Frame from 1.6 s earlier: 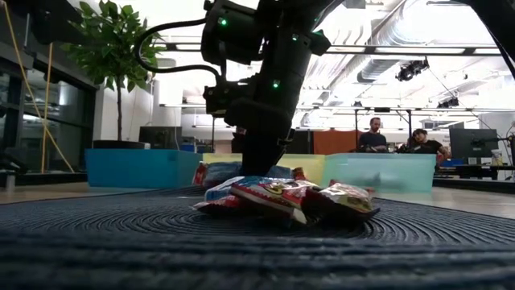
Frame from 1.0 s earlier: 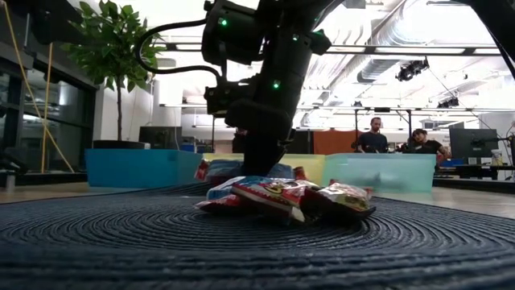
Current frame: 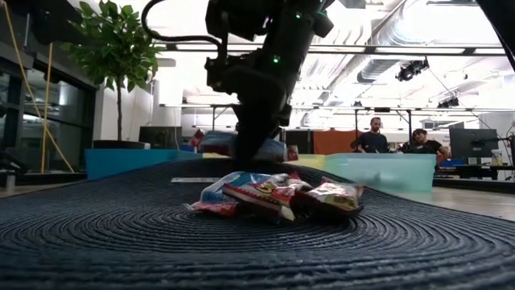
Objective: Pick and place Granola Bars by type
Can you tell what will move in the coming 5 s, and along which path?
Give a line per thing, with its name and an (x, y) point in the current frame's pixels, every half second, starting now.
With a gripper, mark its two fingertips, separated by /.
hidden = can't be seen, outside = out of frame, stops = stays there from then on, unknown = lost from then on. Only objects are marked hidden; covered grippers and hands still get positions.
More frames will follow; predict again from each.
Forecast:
blue granola bar with red ends: (244, 147) (241, 162) (238, 177) (237, 183) (237, 182) (226, 157) (198, 95) (190, 77) (173, 108) (156, 139) hidden
robot's right gripper: (239, 169)/(242, 168) (238, 168)/(242, 168) (237, 168)/(241, 167) (236, 183)/(242, 181) (240, 183)/(243, 182) (240, 180)/(241, 179) (198, 97)/(200, 98) (187, 73)/(189, 74) (157, 99)/(159, 100) (156, 138)/(158, 139) (156, 142)/(161, 145)

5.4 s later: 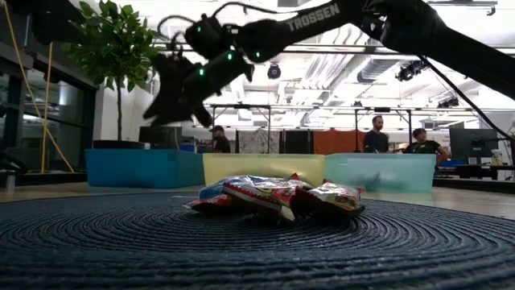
green and red granola bar: (328, 201) (328, 201) (328, 201) (328, 201) (328, 201) (328, 201) (328, 201) (328, 201) (334, 201) (355, 202) (341, 175)
robot's right gripper: (145, 118)/(151, 124) (185, 63)/(190, 69) (224, 42)/(236, 52) (219, 75)/(250, 88) (143, 127)/(189, 160) (236, 134)/(287, 150) (325, 142)/(375, 144) (324, 183)/(373, 184) (319, 212)/(371, 215) (331, 214)/(366, 216) (332, 201)/(355, 203)

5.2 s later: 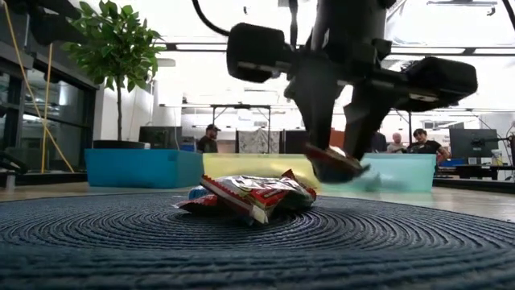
green and red granola bar: (335, 164) (257, 117) (192, 83) (184, 94) (175, 105) (168, 116) (166, 124) (164, 132) (158, 136) hidden hidden
robot's left gripper: (84, 39)/(75, 15) (84, 39)/(75, 15) (84, 39)/(75, 15) (84, 38)/(75, 14) (92, 30)/(83, 5) (90, 28)/(81, 1) (90, 28)/outside (90, 28)/outside (90, 28)/(81, 0) (90, 28)/(80, 0) (86, 32)/(77, 5)
robot's right gripper: (323, 177)/(341, 180) (271, 126)/(283, 130) (176, 72)/(182, 80) (186, 64)/(189, 70) (170, 71)/(173, 76) (165, 121)/(168, 124) (166, 132)/(170, 135) (164, 138)/(167, 140) (156, 143)/(159, 145) (158, 142)/(166, 144) (161, 108)/(169, 111)

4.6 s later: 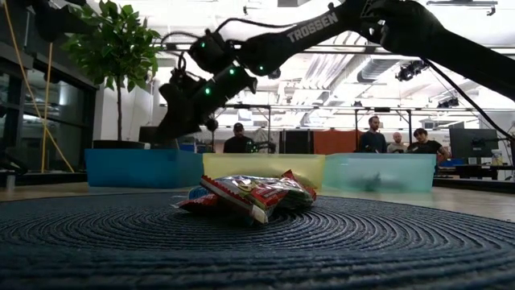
robot's left gripper: (89, 29)/(80, 1) (86, 32)/(77, 5) (86, 32)/(76, 5) (86, 32)/(76, 5) (86, 32)/(76, 5) (86, 32)/(75, 4) (84, 34)/(73, 7) (82, 35)/(71, 9) (79, 39)/(66, 14) (79, 39)/(66, 14) (76, 37)/(61, 9)
robot's right gripper: (156, 135)/(164, 138) (169, 103)/(176, 106) (184, 79)/(190, 86) (183, 66)/(189, 76) (164, 29)/(174, 49) outside/(173, 8) outside outside outside (254, 28)/(303, 50) (240, 161)/(298, 177)

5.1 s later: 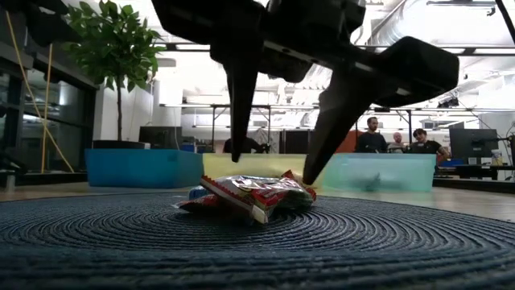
red granola bar with white stripe: (258, 197) (258, 197) (258, 197) (267, 197) (287, 199) (289, 201) (282, 199) (278, 199) (265, 197) (253, 142) (234, 67)
robot's right gripper: (241, 162)/(302, 177) (268, 173)/(316, 178) (270, 177)/(320, 182) (256, 193)/(310, 200) (278, 202)/(333, 206) (291, 204)/(339, 206) (286, 202)/(320, 205) (286, 202)/(320, 205) (273, 200)/(307, 204) (260, 161)/(293, 168) (227, 67)/(250, 79)

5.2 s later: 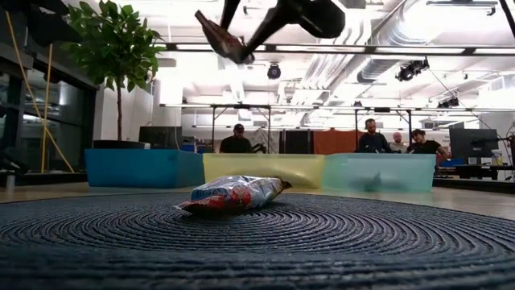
red granola bar with white stripe: (224, 41) (195, 95) (166, 150) (149, 182) stops
robot's left gripper: (77, 37)/(62, 9) (77, 37)/(62, 9) (77, 37)/(63, 10) (78, 38)/(65, 11) (82, 35)/(69, 9) (91, 24)/outside (101, 36)/(87, 17) (126, 110)/(112, 101) (140, 160)/(123, 156) (163, 158)/(148, 162) (159, 170)/(141, 174)
robot's right gripper: (221, 49)/(241, 61) (209, 36)/(223, 46) (196, 40)/(205, 49) (172, 69)/(177, 79) (145, 84)/(152, 93) (126, 115)/(138, 122) (152, 99)/(165, 103) (229, 24)/(240, 35) outside/(259, 3) outside outside

